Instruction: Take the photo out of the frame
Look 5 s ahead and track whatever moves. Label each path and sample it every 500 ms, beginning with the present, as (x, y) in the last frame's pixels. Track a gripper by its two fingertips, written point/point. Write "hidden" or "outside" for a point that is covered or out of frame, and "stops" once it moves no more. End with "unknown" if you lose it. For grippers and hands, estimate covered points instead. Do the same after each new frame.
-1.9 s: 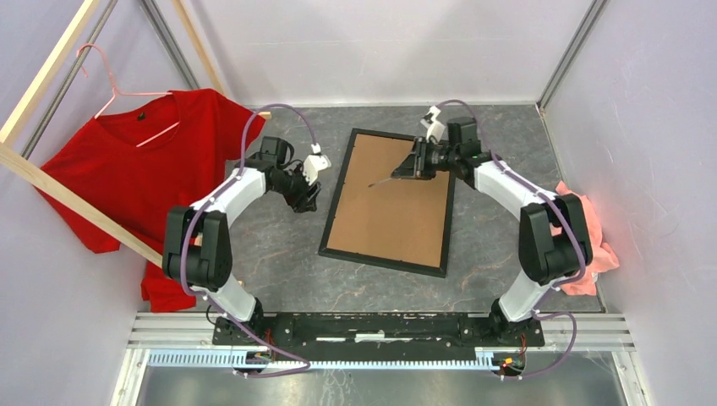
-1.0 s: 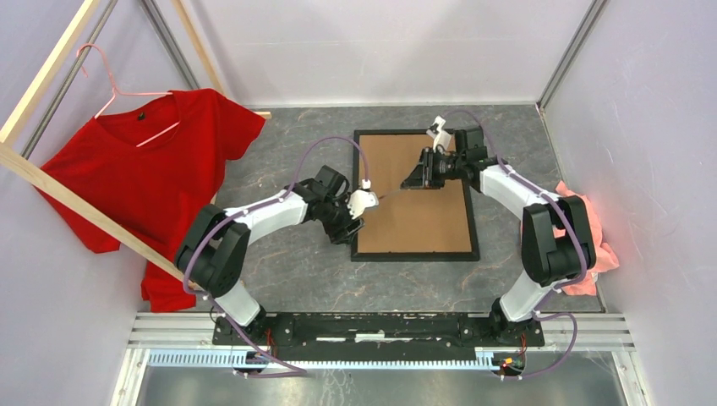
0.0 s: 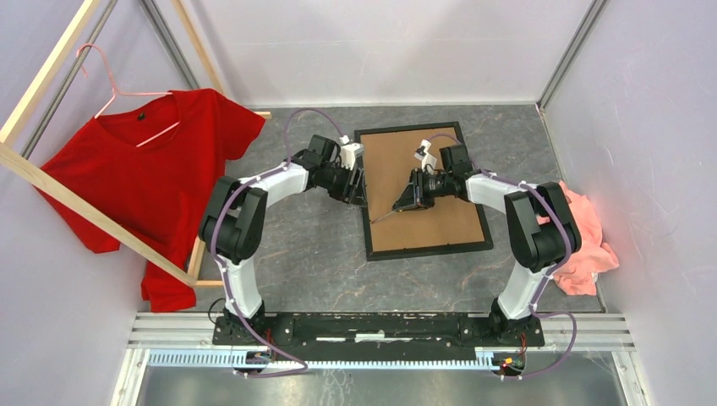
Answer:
black picture frame with brown backing: (418, 190) (418, 190) (418, 190) (421, 190) (426, 190) (428, 189) (428, 188) (431, 190) (434, 193) (435, 199) (429, 200)
yellow-handled screwdriver: (395, 211) (396, 210) (397, 209) (396, 208) (392, 204) (386, 200) (386, 200) (394, 177) (405, 161) (416, 168) (415, 174)
robot's left gripper: (356, 200)/(367, 204) (361, 206)/(372, 208) (364, 206)/(371, 207) (365, 207)/(372, 206) (369, 205)/(375, 205) (370, 205)/(377, 204) (371, 205)/(377, 204) (371, 205)/(377, 204) (377, 205)/(383, 205) (375, 212)/(381, 213) (372, 181)/(376, 180)
robot's right gripper: (394, 208)/(396, 208) (394, 207)/(396, 208) (396, 205)/(398, 206) (395, 205)/(398, 206) (388, 202)/(392, 202) (381, 200)/(385, 200) (380, 201)/(384, 201) (382, 198)/(386, 197) (400, 153)/(403, 153) (415, 162)/(418, 163) (413, 170)/(415, 171)

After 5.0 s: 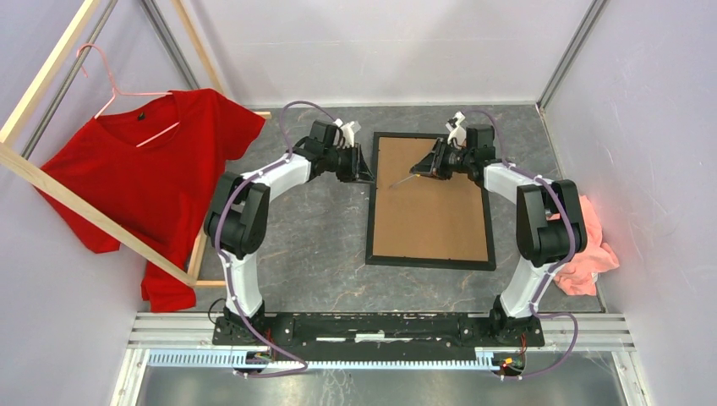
black picture frame with brown backing: (429, 200) (429, 200) (428, 200) (427, 201) (414, 204) stops
yellow-handled screwdriver: (414, 175) (426, 167) (430, 166) (435, 165) (399, 182) (390, 186) stops
robot's left gripper: (372, 181)/(376, 181) (369, 157)/(377, 156) (370, 163)/(379, 162) (368, 165)/(371, 165) (353, 173)/(358, 171) (353, 189)/(361, 186) stops
robot's right gripper: (413, 170)/(415, 171) (431, 155)/(433, 156) (434, 157)/(437, 158) (434, 159)/(436, 160) (397, 179)/(399, 180) (389, 179)/(391, 181) (389, 184)/(391, 185) stops

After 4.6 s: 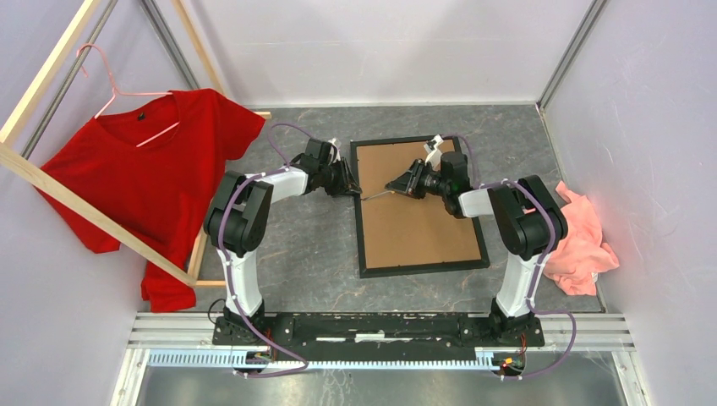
black picture frame with brown backing: (414, 204) (414, 204) (414, 204) (414, 204) (414, 204) (414, 204) (414, 205) (413, 205) (413, 205) (419, 208) (426, 215)
yellow-handled screwdriver: (390, 191) (390, 190) (390, 190) (390, 190) (389, 189) (384, 184) (380, 179) (373, 176) (369, 175) (371, 177) (390, 176)
robot's left gripper: (355, 193)/(361, 191) (356, 193)/(361, 191) (356, 193)/(361, 191) (356, 194)/(362, 192) (356, 194)/(362, 192) (356, 194)/(362, 192) (355, 195)/(361, 193) (355, 195)/(361, 193) (355, 195)/(361, 193) (356, 195)/(361, 193) (367, 201)/(373, 200)
robot's right gripper: (387, 186)/(389, 187) (387, 185)/(388, 186) (385, 183)/(387, 184) (385, 184)/(387, 186) (385, 184)/(387, 185) (379, 177)/(381, 178) (371, 173)/(373, 173) (364, 170)/(367, 170) (358, 170)/(362, 170) (357, 172)/(361, 171) (394, 161)/(397, 161)

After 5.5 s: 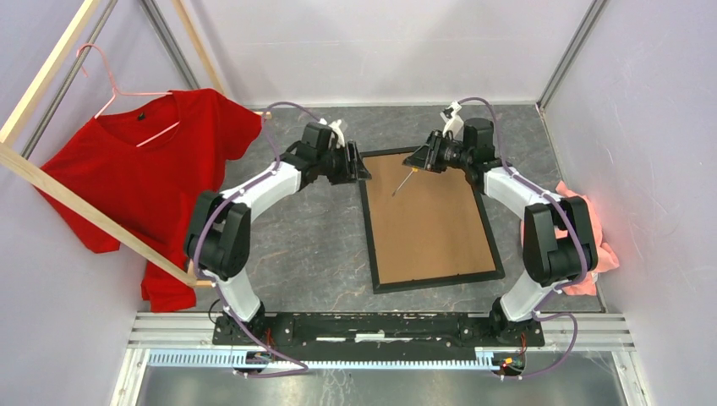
yellow-handled screwdriver: (412, 170) (408, 177) (407, 176) (404, 175) (402, 184) (400, 195) (399, 199) (398, 201) (397, 202) (394, 202) (393, 188)
robot's left gripper: (357, 180)/(371, 178) (386, 177)/(394, 180) (400, 195)/(402, 199) (399, 197)/(399, 197) (387, 206)/(387, 206) (384, 215)/(384, 215) (385, 217)/(385, 217) (383, 219)/(383, 219) (382, 219)/(382, 219) (382, 218)/(382, 220) (363, 182)/(368, 187)
robot's right gripper: (404, 162)/(406, 162) (400, 166)/(401, 166) (398, 163)/(399, 163) (398, 165)/(398, 165) (400, 186)/(402, 184) (401, 194)/(402, 191) (397, 204)/(397, 199) (396, 207)/(397, 205) (394, 205)/(394, 202) (394, 204)/(394, 203) (397, 193)/(398, 192)

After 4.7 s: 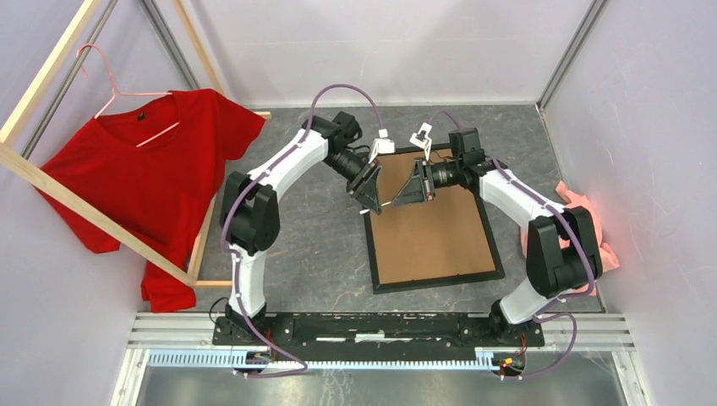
black picture frame with brown backing: (426, 218) (426, 218) (426, 218) (426, 218) (426, 218) (426, 218) (426, 218) (425, 218) (424, 219) (420, 220) (412, 223)
yellow-handled screwdriver: (392, 202) (394, 175) (394, 154) (393, 163) (394, 167) (393, 168) (392, 168) (390, 169) (388, 169) (384, 169) (375, 169)
robot's left gripper: (379, 207)/(380, 211) (349, 164)/(358, 167) (352, 170)/(363, 169) (355, 162)/(366, 161) (354, 163)/(366, 163) (357, 165)/(366, 165) (358, 165)/(365, 165) (358, 166)/(364, 166) (356, 168)/(362, 168) (353, 170)/(359, 170) (346, 172)/(351, 172)
robot's right gripper: (393, 203)/(393, 202) (395, 175)/(397, 175) (394, 154)/(396, 154) (395, 162)/(396, 163) (395, 165)/(396, 166) (393, 166)/(395, 168) (392, 167)/(394, 168) (390, 169)/(392, 170) (388, 170)/(389, 172) (383, 171)/(384, 172) (372, 169)/(374, 170)

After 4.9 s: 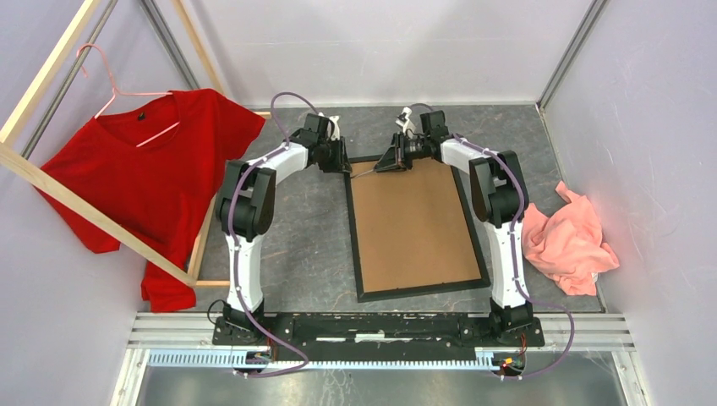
yellow-handled screwdriver: (376, 169) (365, 167) (361, 165) (356, 165) (354, 170) (359, 174) (393, 167) (437, 155) (460, 149) (475, 146) (474, 146)
robot's left gripper: (346, 172)/(353, 172) (343, 173)/(348, 173) (343, 174)/(348, 173) (341, 173)/(346, 172) (341, 173)/(346, 172) (344, 173)/(349, 172) (345, 175)/(349, 174) (343, 158)/(358, 156) (374, 142)/(386, 154) (381, 157)/(392, 171) (384, 155)/(392, 164)
robot's right gripper: (374, 170)/(376, 171) (362, 168)/(365, 168) (357, 164)/(360, 165) (348, 166)/(352, 165) (346, 167)/(350, 166) (348, 179)/(352, 178) (391, 165)/(393, 164) (435, 154)/(437, 153) (464, 145)/(466, 144) (475, 145)/(477, 144) (475, 145)/(477, 144)

